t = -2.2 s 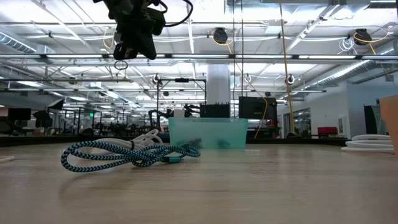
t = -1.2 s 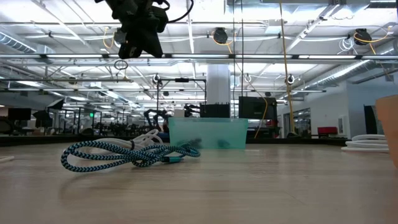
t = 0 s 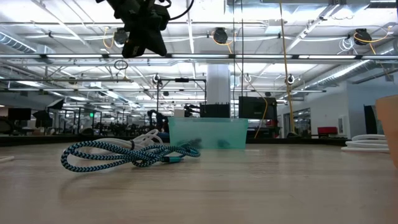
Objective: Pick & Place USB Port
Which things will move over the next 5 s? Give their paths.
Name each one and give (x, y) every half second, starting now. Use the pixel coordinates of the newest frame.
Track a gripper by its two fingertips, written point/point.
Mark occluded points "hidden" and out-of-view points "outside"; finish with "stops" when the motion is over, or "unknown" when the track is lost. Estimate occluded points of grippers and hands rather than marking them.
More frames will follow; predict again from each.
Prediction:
robot's left gripper: (164, 54)/(165, 52) (157, 56)/(157, 55) (159, 59)/(160, 58) (160, 57)/(161, 56) (159, 57)/(159, 55) (159, 57)/(160, 56) (159, 58)/(159, 57) (156, 59)/(157, 58) (156, 60)/(157, 59) (156, 60)/(157, 59) (153, 62)/(154, 60)

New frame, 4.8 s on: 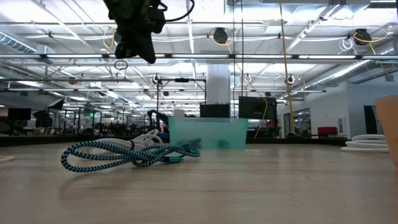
cream coiled cable: (4, 159) (4, 159) (4, 159) (4, 159) (4, 159) (4, 159) (4, 159) (18, 159) (27, 157) (53, 90) (166, 61)
robot's left gripper: (154, 61)/(154, 60) (153, 62)/(154, 60) (154, 62)/(155, 61) (156, 46)/(157, 44) outside outside outside outside outside (35, 76)/(36, 76) (179, 53)/(179, 53)
robot's right gripper: outside outside outside outside (311, 28)/(311, 28) (286, 44)/(286, 44) (288, 53)/(288, 53) (287, 49)/(287, 49) (279, 36)/(279, 36) stops

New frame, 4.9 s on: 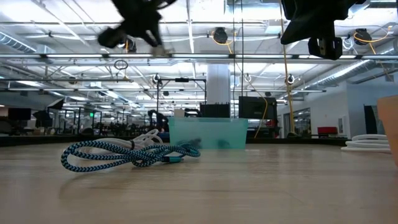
cream coiled cable: (159, 54) (194, 93) (202, 116) (198, 125) (199, 131) (200, 138) (198, 141) stops
white cable with black tie: (126, 144) (126, 144) (126, 144) (126, 144) (126, 144) (126, 144) (126, 144) (126, 144) (126, 144) (131, 136) (143, 118)
robot's left gripper: (161, 53)/(161, 53) (199, 86)/(199, 86) (206, 117)/(206, 116) (198, 122)/(198, 122) (199, 124)/(199, 124) (201, 134)/(202, 133) (196, 119)/(204, 112) (197, 40)/(202, 31) (118, 69)/(122, 61) (117, 133)/(126, 134) (120, 151)/(130, 152)
robot's right gripper: (279, 36)/(279, 36) (280, 34)/(280, 34) (278, 31)/(278, 31) (277, 30)/(277, 30) (275, 31)/(275, 31) (275, 31)/(275, 31) (275, 30)/(275, 30) (273, 31)/(273, 31) (272, 30)/(273, 32) (270, 26)/(271, 30) (271, 22)/(272, 27)

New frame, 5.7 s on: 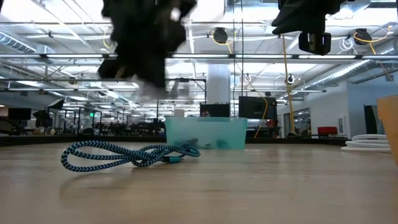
cream coiled cable: (198, 142) (198, 142) (198, 142) (207, 142) stops
white cable with black tie: (160, 91) (187, 104) (214, 116) (215, 136) (215, 140) stops
blue and black braided cable: (129, 156) (129, 156) (129, 156) (129, 156) (129, 156) (129, 156) (129, 156) (129, 156) (135, 149) (160, 118) (186, 88)
translucent teal bin: (206, 133) (206, 133) (206, 133) (216, 133) stops
robot's left gripper: (158, 103)/(159, 102) (207, 67)/(207, 67) (216, 112)/(217, 111) (216, 120)/(216, 120) (217, 114)/(226, 105) (224, 79)/(231, 71) (187, 15)/(195, 1) outside outside outside outside
robot's right gripper: (270, 21)/(271, 26) (269, 20)/(270, 25) (269, 20)/(270, 25) (269, 20)/(270, 25) (269, 20)/(270, 25) (271, 19)/(272, 24) (258, 9)/(257, 17) (207, 27)/(199, 47) (183, 92)/(173, 99) (184, 148)/(177, 148) (191, 109)/(190, 111)

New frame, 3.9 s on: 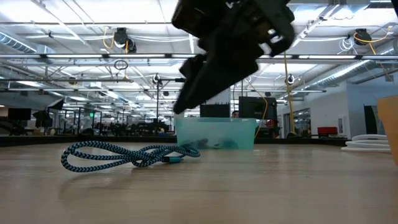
blue and black braided cable: (129, 156) (155, 125) (181, 94) (207, 63) (228, 88) (237, 127) (240, 126) (237, 137) (234, 142) stops
robot's left gripper: outside outside outside outside (75, 1)/outside (64, 2)/outside outside outside outside outside (68, 1)/outside
robot's right gripper: (192, 92)/(181, 101) (183, 134)/(174, 135) (192, 134)/(190, 137) (211, 53)/(211, 53) (234, 79)/(234, 80) (240, 119)/(241, 119) (247, 116)/(247, 116) (238, 115)/(244, 116) (223, 111)/(232, 113) (186, 74)/(193, 80) outside/(152, 10)

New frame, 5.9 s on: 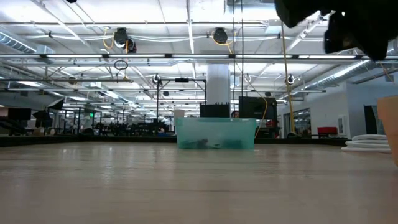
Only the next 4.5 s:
large white coiled cable: (372, 144) (372, 144) (372, 144) (373, 144) (381, 144) (354, 142) (285, 111) (248, 30) hidden hidden
robot's left gripper: (71, 4)/outside (76, 4)/outside (76, 4)/outside (74, 6)/(79, 0) (75, 7)/(80, 1) (99, 4)/outside (99, 0)/outside outside outside outside
robot's right gripper: (375, 21)/(370, 40) (380, 60)/(384, 60) outside outside outside (327, 145)/(329, 146) (253, 100)/(254, 101) (250, 10)/(250, 11) outside outside

